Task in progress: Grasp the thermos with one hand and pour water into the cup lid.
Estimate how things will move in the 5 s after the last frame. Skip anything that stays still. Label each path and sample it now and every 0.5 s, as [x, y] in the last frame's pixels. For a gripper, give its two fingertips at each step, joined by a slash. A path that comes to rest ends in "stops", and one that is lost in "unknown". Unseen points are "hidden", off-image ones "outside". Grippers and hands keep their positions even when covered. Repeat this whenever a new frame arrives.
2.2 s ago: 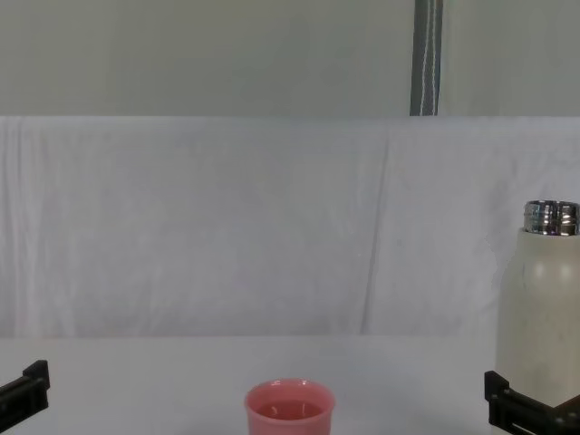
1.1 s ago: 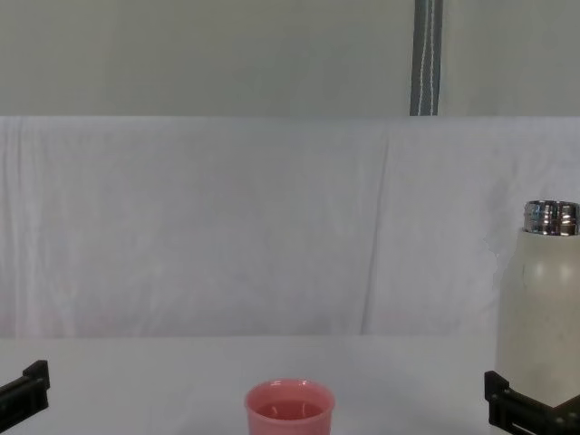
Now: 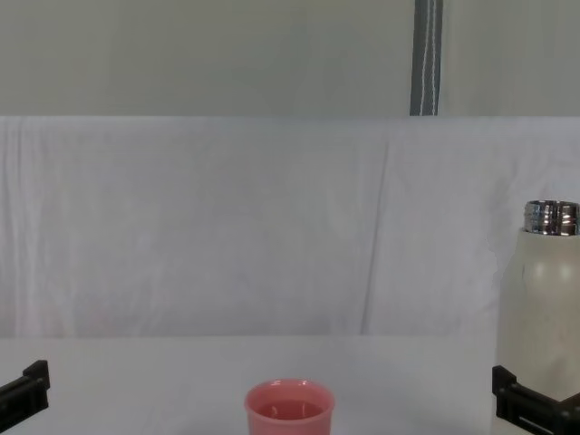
cream thermos bottle: [544, 339] [544, 339] [544, 339] [540, 337] [539, 337] [538, 336] [538, 336] [538, 336] [538, 327] [538, 312] [544, 283]
robot's right gripper: [494, 367]/outside [506, 363]/outside [510, 362]/outside [501, 357]/outside [494, 345]/[576, 342] [497, 339]/[578, 337] [494, 335]/[572, 333] [490, 334]/[568, 332] [491, 334]/[565, 332] [490, 327]/[564, 324] [497, 276]/[571, 265]

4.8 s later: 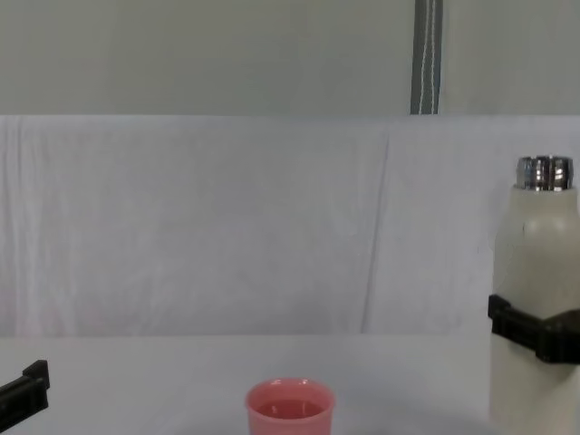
cream thermos bottle: [538, 304] [544, 256] [510, 232] [473, 245] [439, 283] [430, 326] [427, 344] [428, 346] [429, 348] [429, 347] [428, 343]
robot's right gripper: [491, 295]/[564, 288] [501, 254]/[576, 233] [465, 247]/[531, 200] [435, 266]/[493, 206] [403, 319]/[446, 244] [399, 369]/[428, 287] [414, 378]/[437, 295] [413, 384]/[433, 301] [413, 388]/[429, 303] [408, 388]/[422, 304] [409, 380]/[421, 296]

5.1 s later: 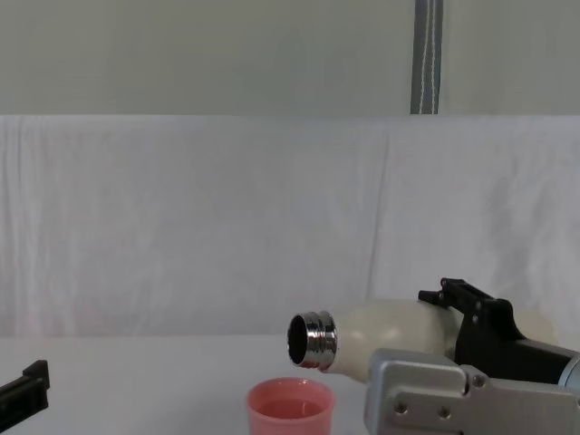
cream thermos bottle: [428, 343] [428, 338] [427, 336] [425, 336] [425, 335] [427, 331] [427, 327] [428, 323] [429, 319] stops
robot's right gripper: [410, 379]/[421, 296] [412, 373]/[421, 289] [412, 371]/[419, 287] [410, 369]/[415, 285] [411, 368]/[415, 285] [414, 364]/[416, 281] [415, 360]/[416, 278] [415, 357]/[417, 274] [416, 352]/[417, 270] stops

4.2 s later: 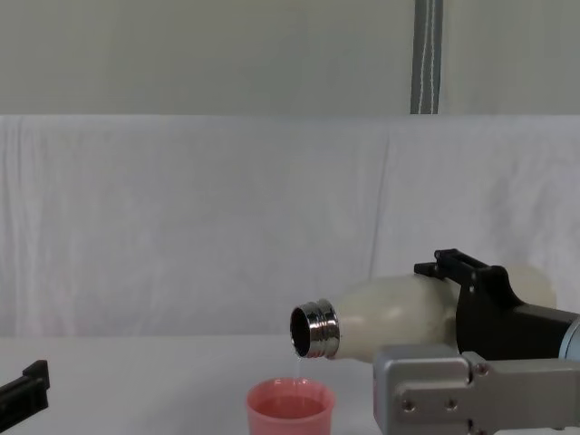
cream thermos bottle: [429, 317] [429, 317] [429, 317] [429, 317] [427, 314] [427, 306] [433, 279] [448, 259] [465, 245] [488, 240] [521, 259]
robot's right gripper: [416, 351]/[417, 269] [415, 351]/[417, 269] [415, 350]/[416, 267] [416, 350]/[417, 268] [414, 350]/[415, 268] [410, 340]/[419, 258] [408, 310]/[437, 232] [411, 281]/[463, 218] [421, 261]/[483, 213] [443, 244]/[512, 214] [474, 258]/[545, 242]

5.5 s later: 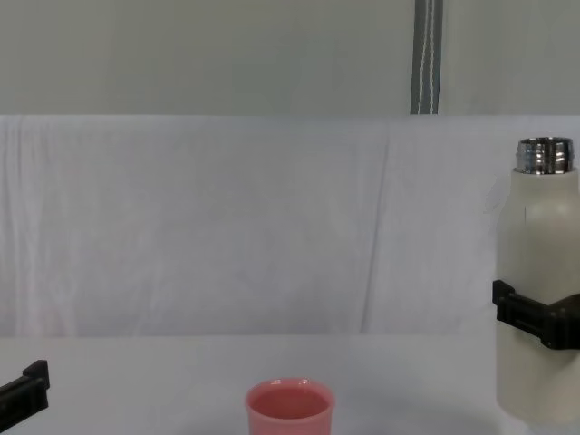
cream thermos bottle: [543, 287] [549, 306] [553, 322] [553, 332] [552, 336] stops
robot's right gripper: [495, 280]/[569, 269] [502, 300]/[576, 291] [503, 320]/[576, 312] [504, 331]/[577, 324] [503, 334]/[576, 330] [503, 331]/[577, 326] [504, 330]/[577, 325] [502, 330]/[578, 325] [503, 331]/[578, 325] [508, 326]/outside [515, 325]/outside

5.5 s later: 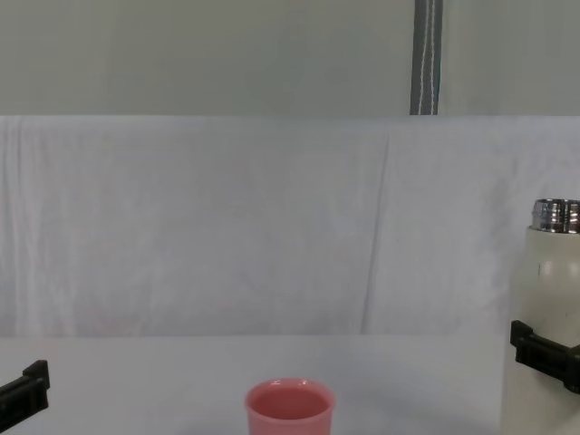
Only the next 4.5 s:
robot's right gripper: [512, 321]/outside [513, 318]/outside [523, 321]/outside [532, 325]/outside [544, 340]/outside [531, 367]/outside [497, 405]/[576, 390] [470, 433]/[548, 413] outside/[537, 430] outside/[534, 431]

